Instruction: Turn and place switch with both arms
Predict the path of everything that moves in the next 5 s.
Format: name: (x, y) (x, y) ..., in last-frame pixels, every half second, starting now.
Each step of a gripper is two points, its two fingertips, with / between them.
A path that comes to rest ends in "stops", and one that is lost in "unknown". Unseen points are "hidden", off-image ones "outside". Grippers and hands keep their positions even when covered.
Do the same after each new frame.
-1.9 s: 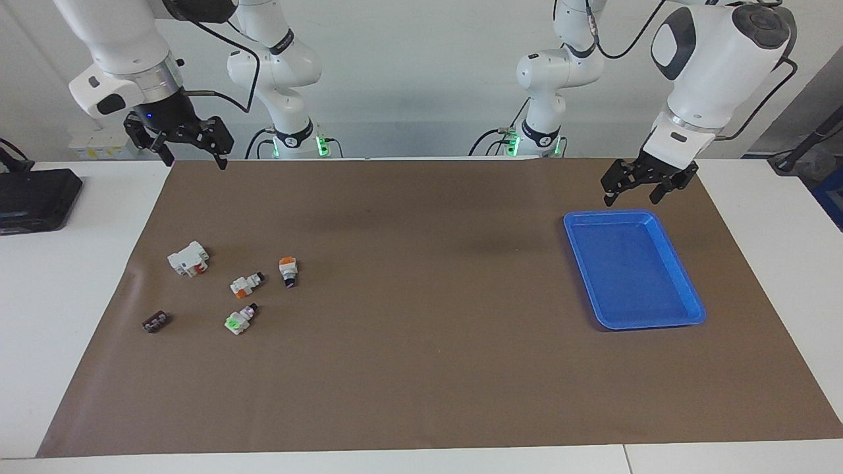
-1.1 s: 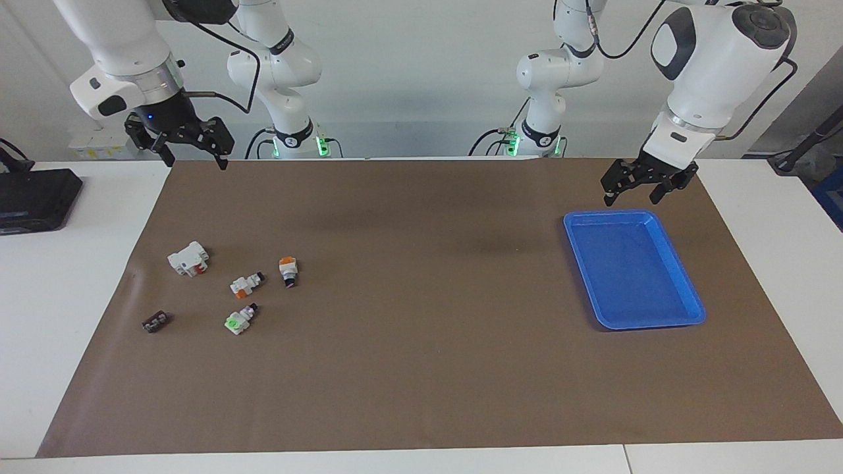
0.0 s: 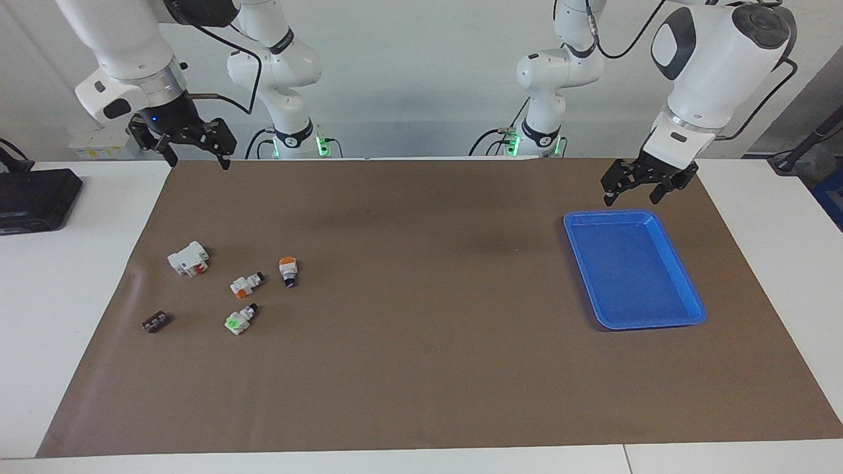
white switch with orange base and black knob: (288, 271) (288, 271) (288, 271) (288, 271) (288, 271) (288, 271) (288, 271) (288, 271) (288, 269) (303, 266) (374, 242)
robot's right gripper: (176, 164)/(225, 166) (177, 166)/(226, 169) (179, 170)/(228, 173) (197, 200)/(242, 201) (226, 222)/(269, 221) (263, 262)/(302, 254) (272, 277)/(308, 267) (272, 275)/(306, 264) (282, 272)/(298, 266) (289, 272)/(302, 262) (366, 259)/(376, 245)

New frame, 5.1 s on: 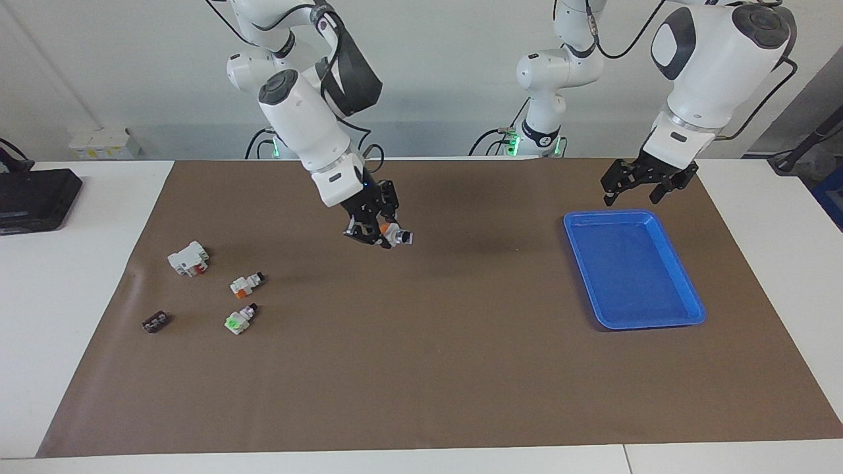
white switch with orange base and black knob: (395, 234) (439, 209) (473, 190) stops
robot's left gripper: (610, 203)/(653, 200) (609, 201)/(652, 199) (567, 191)/(601, 195) (533, 177)/(553, 187) (521, 172)/(532, 181) (492, 173)/(500, 178) (490, 178)/(496, 181) stops
robot's right gripper: (386, 249)/(395, 235) (445, 222)/(449, 209) (465, 206)/(468, 194) stops

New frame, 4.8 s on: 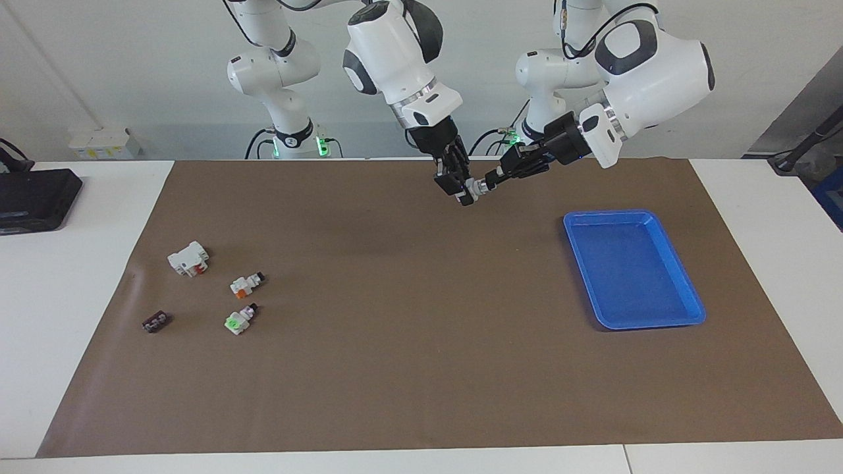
white switch with orange base and black knob: (477, 187) (477, 188) (475, 191) (473, 194) (472, 196) (472, 197) (475, 210) (497, 227) (521, 236) (591, 238) (635, 243)
robot's left gripper: (489, 181)/(491, 182) (488, 182)/(490, 181) (486, 186)/(487, 183) (487, 190)/(486, 186) (488, 195)/(486, 191) (489, 196)/(487, 191) (492, 201)/(490, 197) (502, 212)/(499, 208) (549, 228)/(546, 224) (614, 228)/(613, 225) (648, 236)/(649, 234)
robot's right gripper: (470, 204)/(472, 193) (468, 205)/(471, 194) (466, 207)/(469, 196) (466, 210)/(469, 198) (465, 213)/(468, 202) (466, 214)/(469, 203) (467, 210)/(474, 192) (463, 208)/(474, 182) (383, 250)/(409, 221) (297, 273)/(338, 247) (244, 246)/(296, 236)

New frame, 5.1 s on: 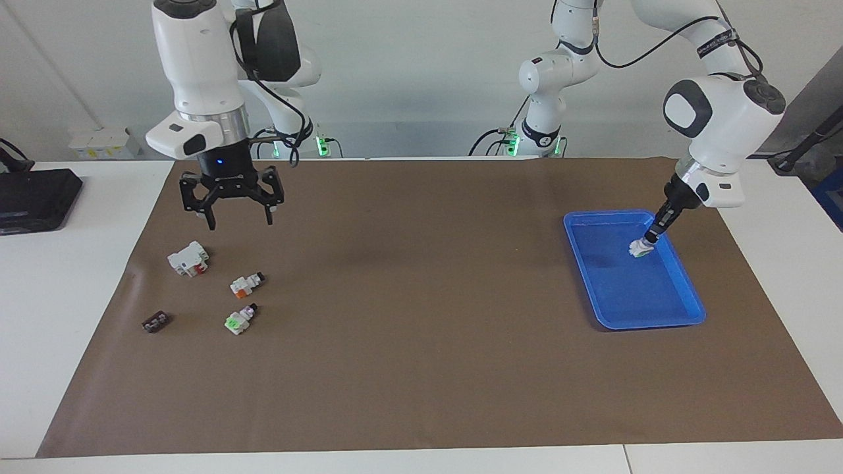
robot's left gripper: (651, 237)/(652, 235) (663, 235)/(665, 233) (661, 236)/(663, 235) (661, 239)/(669, 232) (663, 234)/(676, 227) (592, 228)/(614, 224) (591, 205)/(615, 202) (604, 198)/(628, 196) (614, 196)/(654, 196) (616, 202)/(664, 203) (617, 204)/(666, 205)
robot's right gripper: (221, 232)/(274, 227) (162, 162)/(213, 164) (157, 169)/(206, 172) (161, 168)/(209, 170) stops

